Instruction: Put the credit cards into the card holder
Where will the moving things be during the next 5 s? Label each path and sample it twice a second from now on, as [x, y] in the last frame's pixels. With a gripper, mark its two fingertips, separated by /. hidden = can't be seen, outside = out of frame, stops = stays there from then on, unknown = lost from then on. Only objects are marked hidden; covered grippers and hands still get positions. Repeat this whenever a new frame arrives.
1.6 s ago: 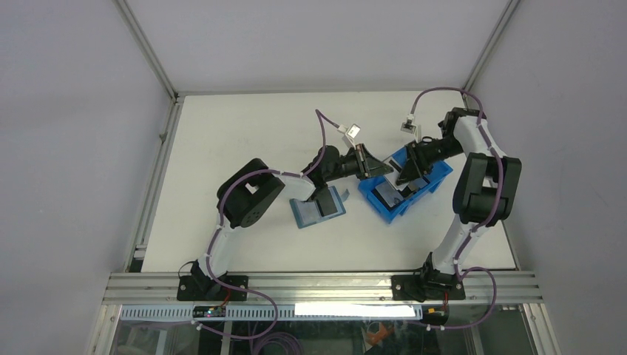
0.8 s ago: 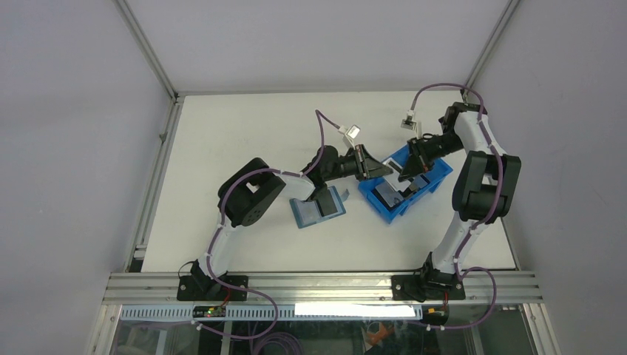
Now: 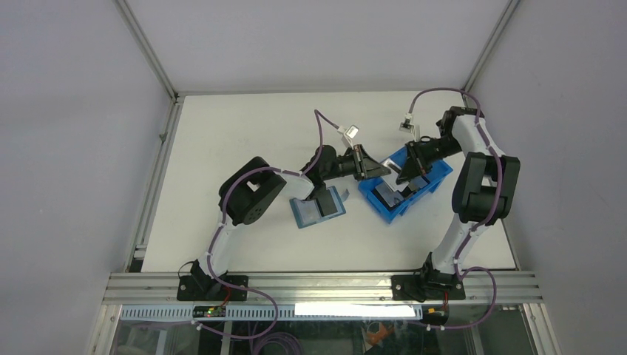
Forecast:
white card with black stripe: [395, 175] [395, 175] [395, 175] [395, 176] [395, 175] [400, 172] [401, 166] [386, 162] [375, 159] [367, 179] [364, 189]
robot's left gripper: [390, 171]/[391, 171] [390, 171]/[391, 171] [388, 174]/[388, 174] [388, 174]/[388, 174] [388, 173]/[390, 172] [386, 170]/[392, 166] [375, 170]/[386, 167] [368, 173]/[377, 168] [377, 159]/[377, 158] [369, 179]/[369, 179] [364, 187]/[364, 187]
robot's right gripper: [397, 182]/[397, 182] [401, 179]/[401, 179] [408, 179]/[410, 178] [408, 180]/[409, 180] [409, 180]/[409, 180] [415, 175]/[415, 175] [415, 170]/[415, 170] [401, 167]/[401, 167] [389, 166]/[389, 166] [382, 169]/[384, 161] [361, 174]/[362, 170]

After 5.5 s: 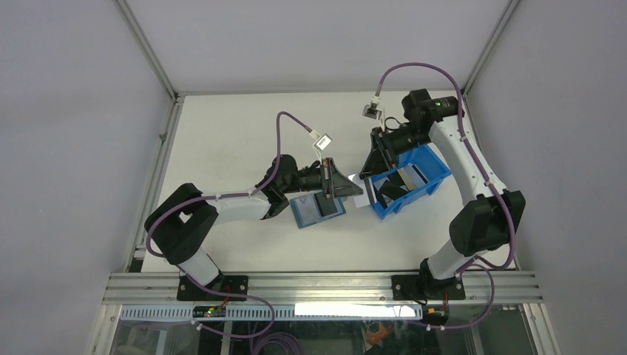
white card with black stripe: [362, 190] [360, 194] [346, 202] [326, 199] [325, 202] [325, 205] [323, 206] [324, 201] [324, 201] [323, 206] [322, 207]
robot's left gripper: [363, 189]/[363, 189] [351, 193]/[355, 195] [278, 202]/[293, 200] [272, 228]/[289, 219] [284, 226]/[296, 219] [290, 225]/[299, 220] [291, 218]/[299, 213] [292, 215]/[296, 213] stops
robot's right gripper: [360, 177]/[361, 175] [359, 179]/[359, 179] [346, 189]/[346, 189] [327, 186]/[327, 186] [325, 186]/[325, 186] [327, 194]/[327, 194] [326, 194]/[326, 194] [326, 187]/[326, 187] [325, 190]/[325, 190] [326, 195]/[326, 195] [326, 198]/[326, 198]

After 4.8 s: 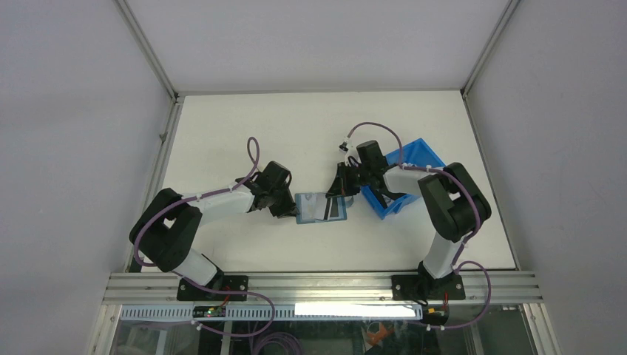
robot's left gripper: [295, 214]/[298, 213] [295, 214]/[299, 213] [296, 214]/[300, 212] [295, 213]/[302, 210] [290, 206]/[297, 203] [332, 207]/[333, 207] [329, 212]/[330, 212] [327, 211]/[329, 211] stops

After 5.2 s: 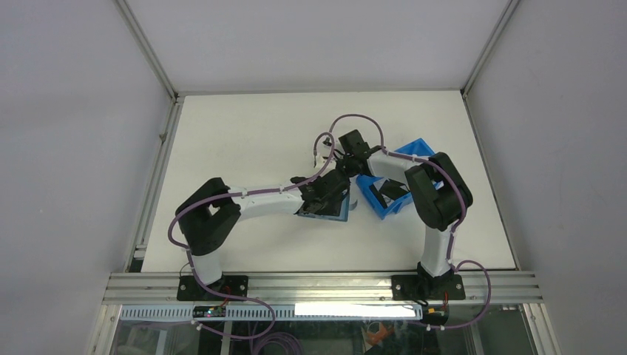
robot's left gripper: [326, 208]/[328, 208] [316, 207]/[321, 207] [291, 204]/[303, 202] [295, 206]/[300, 205] [292, 209]/[294, 208] [299, 207]/[301, 206] [299, 207]/[301, 206] [279, 199]/[296, 191] [285, 206]/[296, 200] [292, 209]/[302, 203] [282, 207]/[291, 202]
robot's right gripper: [316, 193]/[324, 193] [317, 197]/[326, 197] [316, 192]/[324, 190] [321, 190]/[329, 186] [329, 207]/[329, 207] [324, 201]/[324, 201] [326, 201]/[326, 201] [338, 198]/[347, 190] [343, 200]/[355, 192] [332, 198]/[343, 191] [330, 196]/[340, 188]

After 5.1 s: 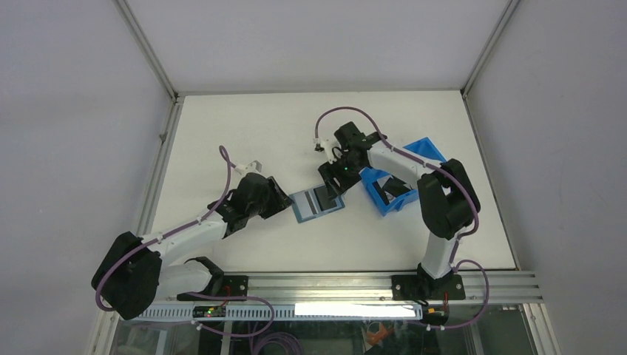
robot's left gripper: [282, 206]/[291, 201] [290, 209]/[296, 205] [299, 211]/[303, 209] [299, 212]/[304, 209] [295, 211]/[300, 208] [307, 198]/[309, 197] [314, 199]/[316, 198] [318, 199]/[320, 198] stops

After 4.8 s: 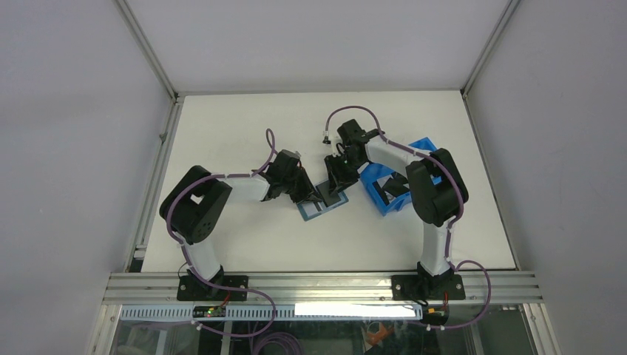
robot's right gripper: [330, 193]/[336, 191] [330, 193]/[335, 192] [333, 190]/[338, 189] [332, 193]/[336, 192] [336, 191]/[337, 191] [336, 192]/[339, 191] [334, 194]/[337, 193] [329, 194]/[331, 193] [328, 191]/[331, 190] [326, 191]/[329, 190] [318, 197]/[322, 196]

